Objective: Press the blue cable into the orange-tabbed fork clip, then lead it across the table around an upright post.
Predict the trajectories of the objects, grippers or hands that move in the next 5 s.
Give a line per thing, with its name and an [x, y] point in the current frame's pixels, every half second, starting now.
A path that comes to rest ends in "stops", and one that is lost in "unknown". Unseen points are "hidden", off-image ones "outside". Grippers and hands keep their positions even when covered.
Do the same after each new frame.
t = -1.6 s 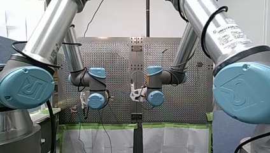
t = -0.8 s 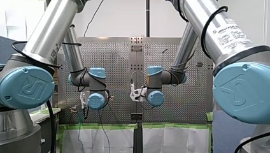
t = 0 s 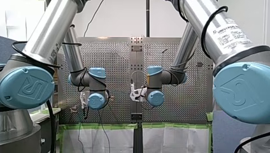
blue cable: [101, 119] [101, 119] [101, 119] [101, 119] [101, 119] [101, 119] [101, 120] [100, 121] [99, 120] [98, 119] [98, 114]
robot's left gripper: [106, 93] [106, 93] [106, 93] [106, 93] [106, 93] [106, 93] [106, 93] [105, 94] [103, 99] [105, 95] [102, 87]
robot's right gripper: [145, 90] [145, 90] [145, 90] [145, 90] [145, 90] [145, 90] [143, 96] [143, 96] [143, 96] [140, 95] [135, 79]

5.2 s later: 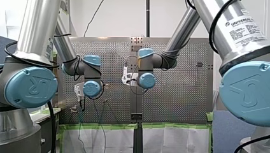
blue cable: [97, 111] [97, 117] [96, 119] [96, 122] stops
robot's left gripper: [100, 84] [97, 90] [94, 98] [93, 102] [95, 107] [97, 105] [96, 105] [94, 106] [95, 106] [95, 105] [95, 103]
robot's right gripper: [137, 79] [137, 89] [138, 99] [141, 105] [142, 108] [141, 105] [142, 108] [141, 107] [141, 106] [143, 106] [145, 105]

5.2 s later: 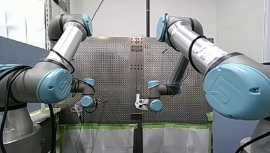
blue cable: [95, 121] [95, 120] [95, 120] [96, 120] [101, 120] stops
robot's left gripper: [95, 103] [95, 102] [93, 104] [93, 108] [97, 104] [99, 103] [100, 102] [101, 107] [102, 106] [103, 106] [102, 100]

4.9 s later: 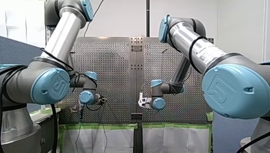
blue cable: [103, 119] [103, 119] [103, 119] [103, 119] [102, 119] [102, 120] [102, 120] [102, 120] [102, 120] [102, 119] [103, 113]
robot's left gripper: [102, 100] [103, 100] [109, 100] [116, 96] [114, 100] [114, 99] [115, 101] [115, 100] [114, 101] [116, 101] [119, 90]
robot's right gripper: [150, 102] [149, 103] [149, 103] [149, 103] [148, 103] [148, 104] [147, 103] [147, 104] [147, 104] [147, 102] [148, 91]

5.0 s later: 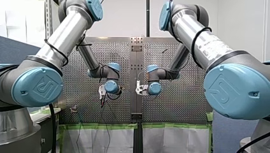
blue cable: [103, 113] [105, 107] [105, 102] [106, 97] [107, 94] [109, 91] [113, 90] [117, 90] [120, 89] [123, 88] [126, 88]
robot's left gripper: [119, 90] [121, 79] [121, 64] [121, 50] [123, 44] [126, 37] [132, 39] [141, 43] [144, 37] [150, 42] [155, 48]
robot's right gripper: [148, 91] [149, 79] [149, 62] [151, 48] [154, 42] [159, 39] [166, 36] [173, 37] [180, 38] [184, 40] [188, 42]

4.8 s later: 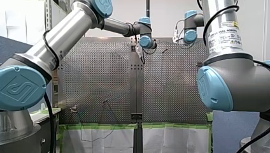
blue cable: [125, 87] [127, 88] [128, 88] [129, 88] [131, 87] [134, 85] [138, 83] [143, 82] [144, 82] stops
robot's left gripper: [154, 45] [154, 52] [156, 62] [155, 63] [154, 65] [152, 65] [150, 65] [150, 65] [150, 65] [150, 65] [149, 67]
robot's right gripper: [187, 41] [187, 45] [186, 54] [183, 63] [184, 79] [187, 89] [194, 100] [200, 107] [206, 111] [209, 117] [209, 119]

